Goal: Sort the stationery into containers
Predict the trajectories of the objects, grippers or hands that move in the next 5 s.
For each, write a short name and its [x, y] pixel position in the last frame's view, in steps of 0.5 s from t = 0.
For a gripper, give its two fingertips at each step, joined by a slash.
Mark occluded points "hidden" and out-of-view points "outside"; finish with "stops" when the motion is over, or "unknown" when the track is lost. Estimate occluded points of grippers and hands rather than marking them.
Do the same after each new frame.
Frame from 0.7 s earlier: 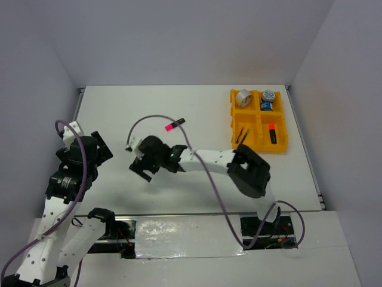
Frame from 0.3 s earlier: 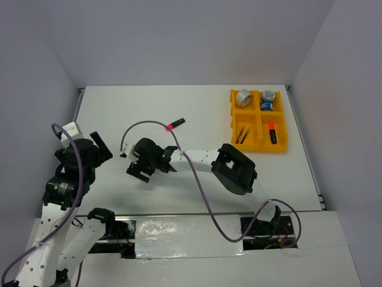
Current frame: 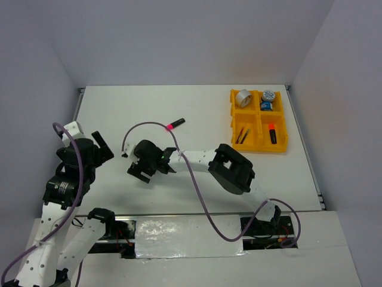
blue-capped black highlighter: hidden hidden hidden [260, 125] [265, 127] [267, 134] stops
pink-capped black highlighter: [175, 124] [175, 124] [175, 124] [175, 124] [175, 124] [175, 124] [175, 124] [175, 124] [175, 124] [180, 130] [199, 130]
robot's left gripper: [83, 157]/[105, 146] [82, 157]/[104, 146] [82, 157]/[104, 146] [83, 156]/[105, 146] [85, 156]/[107, 146] [87, 154]/[109, 145] [88, 154]/[110, 146] [90, 154]/[112, 146] stops
robot's right gripper: [141, 178]/[147, 163] [138, 166]/[144, 158] [166, 164]/[170, 161] [246, 120]/[251, 121] [266, 125]/[270, 128] [264, 114]/[279, 125] [180, 107]/[199, 111] [171, 119]/[187, 124] [170, 119]/[185, 123] [178, 129]/[185, 130] [188, 149]/[192, 149]

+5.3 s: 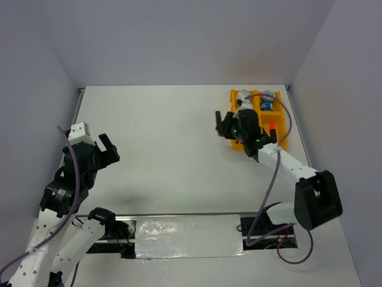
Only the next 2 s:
pink-capped black highlighter: [218, 123] hidden hidden hidden [276, 137]
robot's left gripper: [92, 153]/[114, 146] [92, 153]/[115, 146] [93, 153]/[116, 147] [88, 156]/[111, 147] [75, 159]/[96, 148]
robot's right gripper: [217, 128]/[221, 129] [276, 127]/[280, 129] [269, 127]/[280, 135] [243, 121]/[262, 127] [252, 149]/[273, 149]

